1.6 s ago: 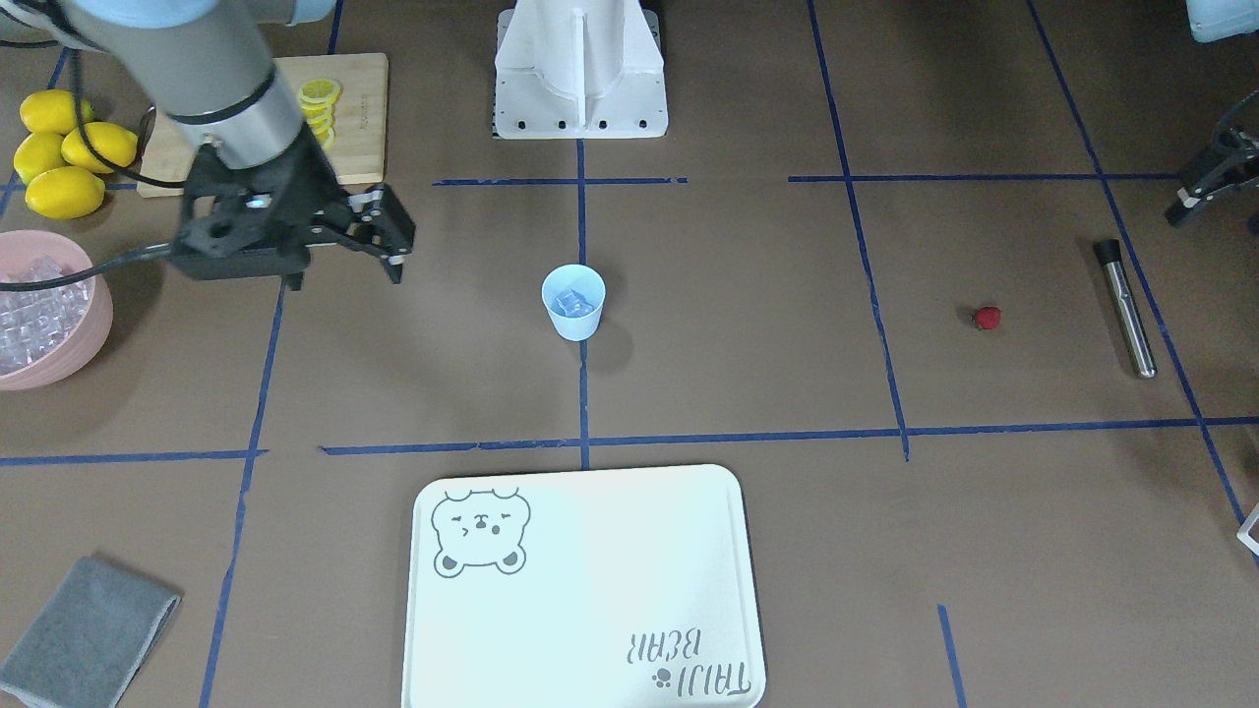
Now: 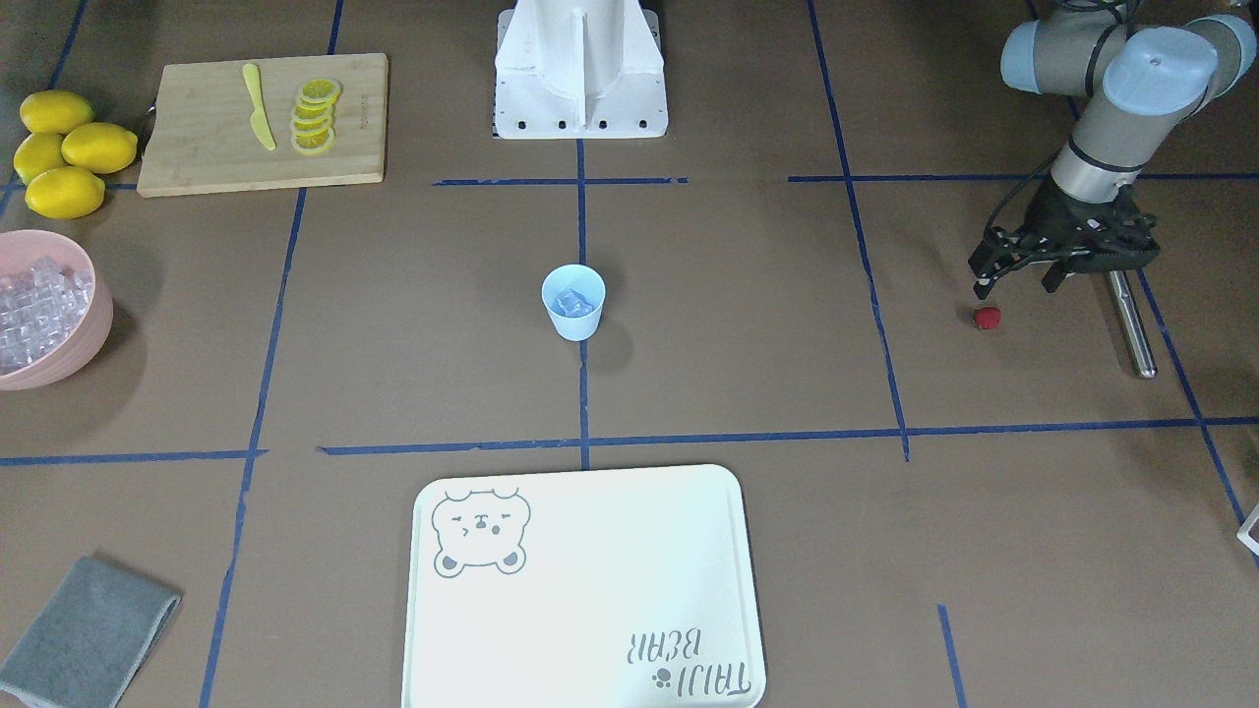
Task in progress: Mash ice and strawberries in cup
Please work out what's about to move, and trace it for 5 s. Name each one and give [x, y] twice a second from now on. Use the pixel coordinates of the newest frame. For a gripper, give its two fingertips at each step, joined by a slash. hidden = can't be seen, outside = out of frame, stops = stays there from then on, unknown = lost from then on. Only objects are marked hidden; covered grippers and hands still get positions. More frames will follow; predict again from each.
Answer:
red strawberry: [986, 317] [986, 317] [986, 317] [986, 317] [982, 309] [978, 301] [975, 293] [882, 283] [766, 272] [649, 261] [596, 269]
robot's left gripper: [1043, 290]/[980, 295] [1013, 311]/[953, 317] [1015, 316]/[955, 323] [1016, 318]/[958, 325] [1010, 320]/[962, 326] [1001, 322]/[968, 326] [983, 305]/[961, 307] [920, 281]/[897, 284] [745, 245]/[722, 250] [642, 253]/[619, 258] [595, 274]/[571, 279]

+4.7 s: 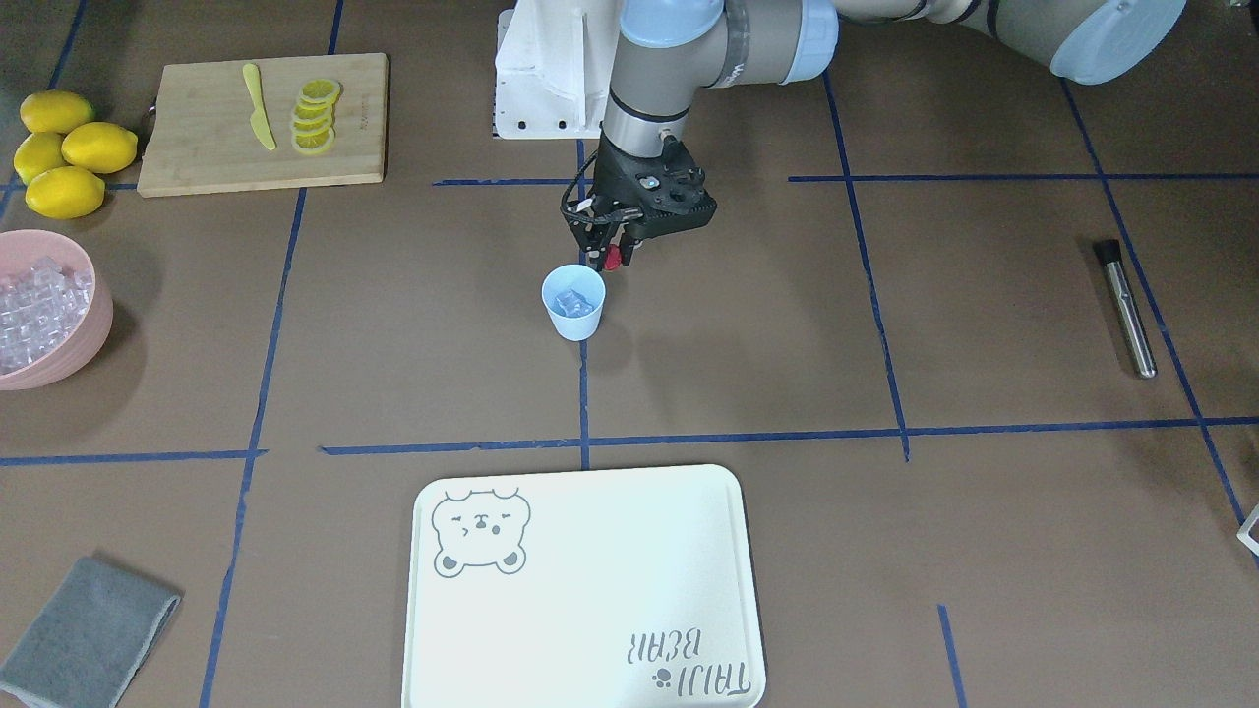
red strawberry: [612, 258] [588, 274] [580, 291] [582, 307] stops
robot's left gripper: [621, 260]/[598, 265] [590, 280]/[566, 285] [591, 285]/[562, 290] [613, 277]/[546, 287] [664, 283]/[594, 292] [854, 282]/[780, 288] [1067, 266]/[989, 263] [1163, 259]/[1089, 253] [1174, 305]/[1109, 303] [1188, 335]/[1126, 338] [1173, 339]/[1113, 344]

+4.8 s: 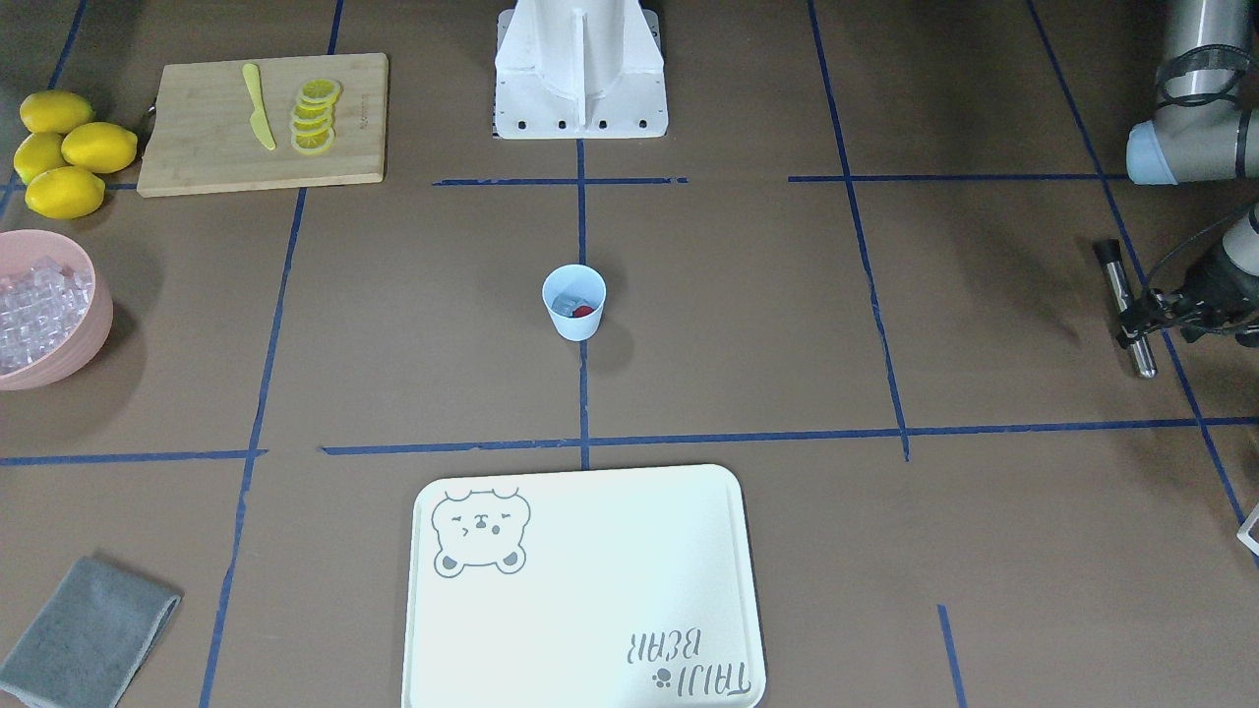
steel muddler with black tip: [1125, 307] [1125, 307] [1125, 307] [1121, 307] [1114, 308] [1108, 309] [1081, 308] [1019, 298] [926, 275] [819, 242] [711, 209]
robot's left gripper: [1183, 339]/[1122, 344] [1166, 337]/[1106, 341] [1165, 335]/[1107, 340] [1166, 335]/[1109, 339] [1148, 340]/[1116, 343] [1133, 344]/[1114, 344] [1103, 342]/[1080, 336] [1048, 335]/[1021, 326] [969, 298]/[939, 289] [840, 229]/[812, 215] [706, 204]/[682, 187]

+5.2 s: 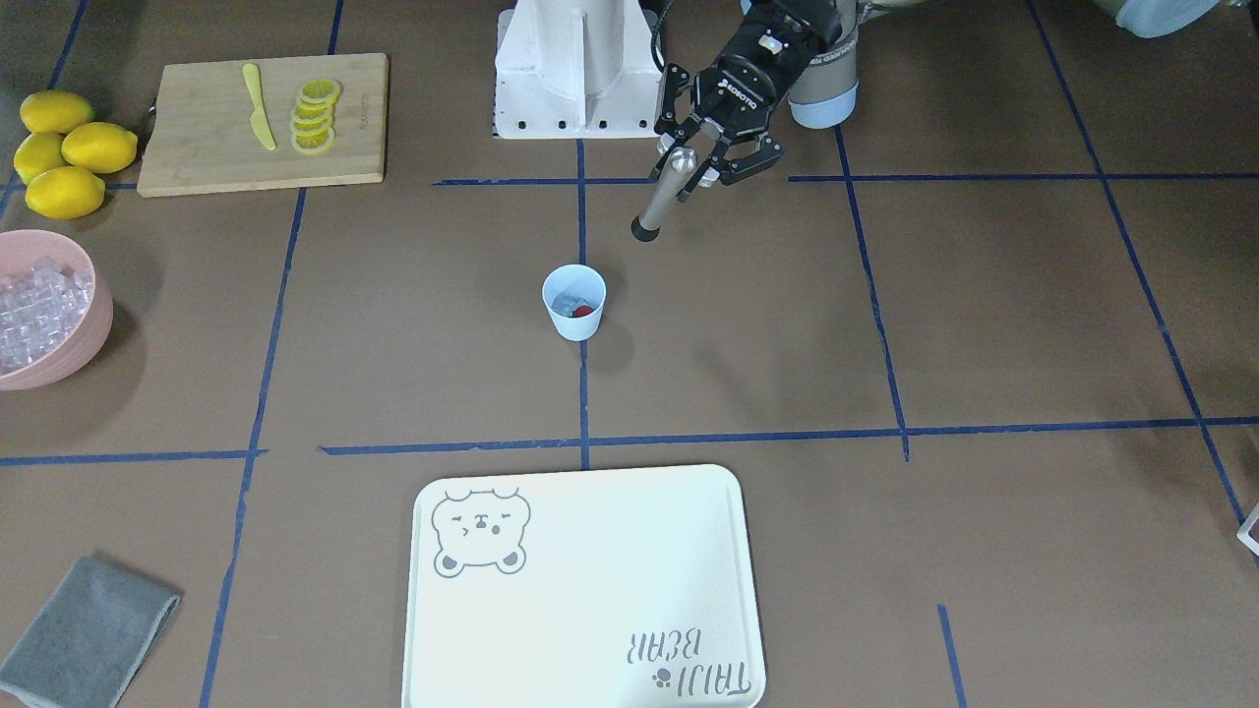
steel muddler with black tip: [663, 195] [636, 209] [609, 224] [581, 238] [580, 254] [579, 266] [578, 276] [576, 287] [573, 273] [569, 258] [649, 309]
robot's left gripper: [677, 195]/[653, 177] [637, 191]/[613, 174] [602, 214]/[578, 198] [587, 238]/[564, 223] [588, 255]/[565, 241] [580, 268]/[558, 255] [579, 281]/[557, 268] [581, 287]/[559, 274] [576, 283]/[554, 270] [574, 260]/[550, 244] [614, 274]/[588, 254]

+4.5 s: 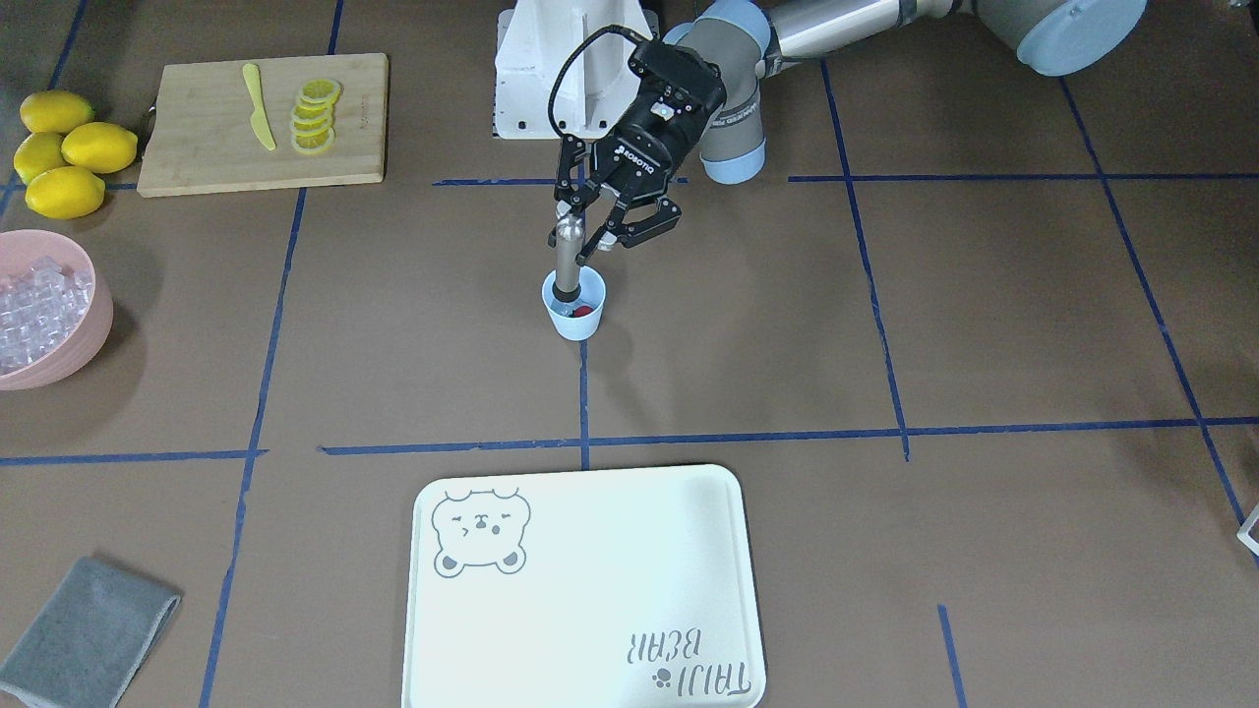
steel muddler with black tip: [569, 258] [652, 311] [746, 345] [864, 336] [979, 326] [1047, 310] [1082, 307] [1114, 305] [1142, 304] [1132, 312] [1125, 317]
robot's left gripper: [575, 259]/[551, 243] [618, 278]/[592, 258] [767, 389]/[742, 370] [877, 401]/[860, 390] [1001, 365]/[989, 362] [1069, 348]/[1055, 348] [1114, 337]/[1095, 337] [1146, 331]/[1127, 332] [1164, 335]/[1143, 336] [1166, 335]/[1145, 336] [1188, 332]/[1137, 335]

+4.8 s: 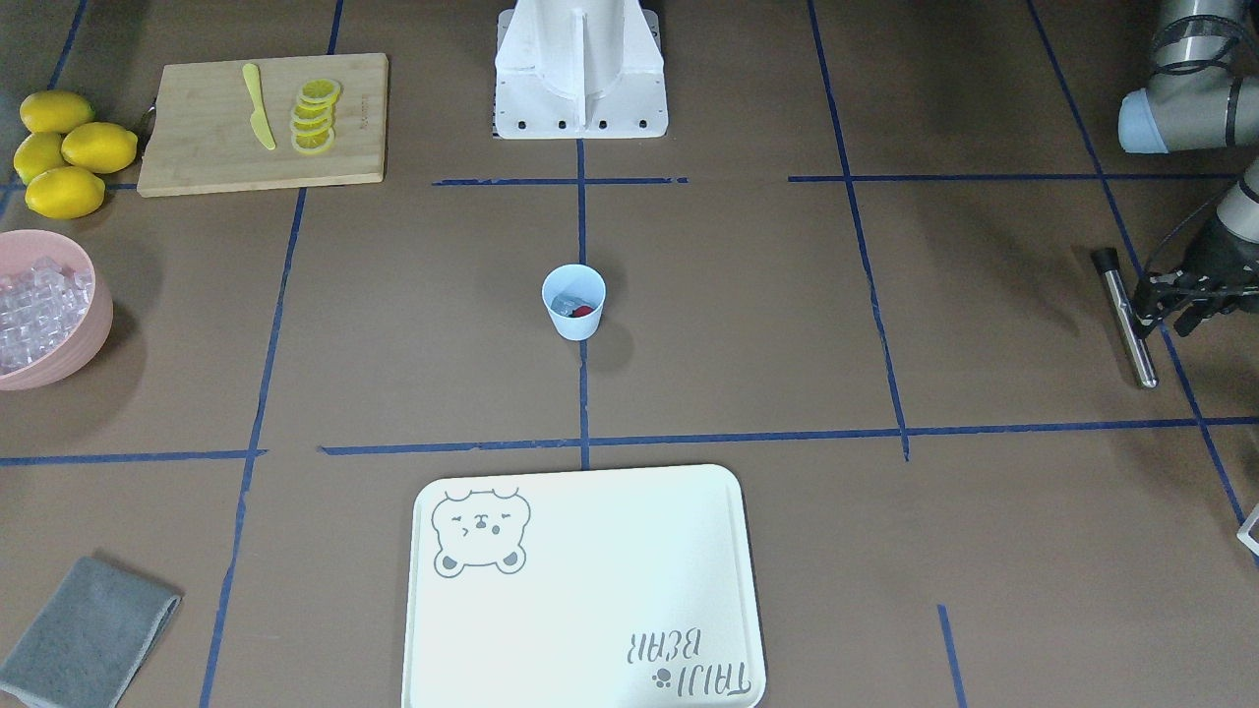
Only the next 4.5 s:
robot's left gripper: [1169, 335]/[1143, 336] [1201, 327]/[1135, 331] [1209, 322]/[1141, 320] outside/[1208, 286] outside/[1245, 243] outside outside stops

